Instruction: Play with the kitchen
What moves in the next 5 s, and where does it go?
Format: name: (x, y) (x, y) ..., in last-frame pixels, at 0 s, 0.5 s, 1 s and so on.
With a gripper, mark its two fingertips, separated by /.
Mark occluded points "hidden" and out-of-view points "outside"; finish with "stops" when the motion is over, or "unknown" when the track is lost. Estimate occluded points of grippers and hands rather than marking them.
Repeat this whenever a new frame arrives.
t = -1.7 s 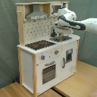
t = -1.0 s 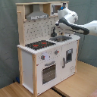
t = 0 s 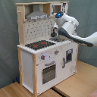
white robot gripper: (61, 35)/(69, 37) (59, 36)/(66, 38) (56, 37)/(64, 40) (52, 38)/(59, 41) (47, 39)/(55, 41) (44, 38)/(51, 40) (40, 39)/(47, 39) (37, 41)/(44, 41) (34, 44)/(41, 43) (32, 46)/(39, 44) (33, 47)/(39, 45)

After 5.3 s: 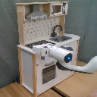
white robot gripper: (33, 48)/(40, 46) (35, 51)/(41, 48) (37, 53)/(44, 50) (41, 54)/(47, 51) (43, 56)/(49, 52) (47, 58)/(52, 54) (50, 60)/(55, 56) (56, 62)/(60, 58) (60, 63)/(64, 59) (62, 63)/(66, 59) (63, 63)/(68, 61)

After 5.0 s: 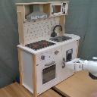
white robot gripper: (63, 63)/(68, 61) (63, 62)/(67, 62) (62, 60)/(66, 63) (61, 59)/(65, 63) (60, 58)/(64, 63) (58, 57)/(63, 63) (59, 58)/(62, 64) (60, 59)/(62, 66) (60, 59)/(62, 67) (61, 58)/(62, 67) (60, 58)/(61, 67)

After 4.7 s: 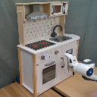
white toy oven door with window: (49, 74) (49, 74) (49, 74) (49, 74) (49, 74) (49, 74) (50, 75) (50, 75) (51, 76) (51, 76) (52, 77)
white robot gripper: (61, 58)/(62, 67) (59, 58)/(60, 67) (57, 58)/(58, 67) (55, 58)/(55, 67) (53, 60)/(53, 68) (53, 61)/(53, 66) (54, 63)/(54, 65) (54, 64)/(54, 65) (54, 64)/(55, 66) (55, 65)/(55, 67) (56, 66)/(56, 67)

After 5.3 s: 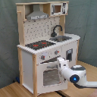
white toy oven door with window: (53, 77) (53, 77) (53, 77) (51, 76) stops
white robot gripper: (56, 66)/(56, 68) (57, 66)/(57, 69) (57, 63)/(58, 71) (59, 61)/(60, 70) (59, 58)/(60, 66) (58, 55)/(60, 63) (58, 51)/(61, 59) (58, 48)/(62, 55) (58, 46)/(62, 53) (58, 45)/(63, 50) (58, 44)/(64, 49)

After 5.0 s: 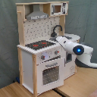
white robot gripper: (58, 44)/(64, 49) (58, 43)/(65, 47) (58, 43)/(65, 46) (58, 43)/(66, 45) (58, 44)/(67, 45) (58, 45)/(67, 46) (58, 46)/(67, 47) (58, 48)/(68, 48) (59, 50)/(68, 49) (60, 53)/(68, 51) (60, 55)/(69, 52)

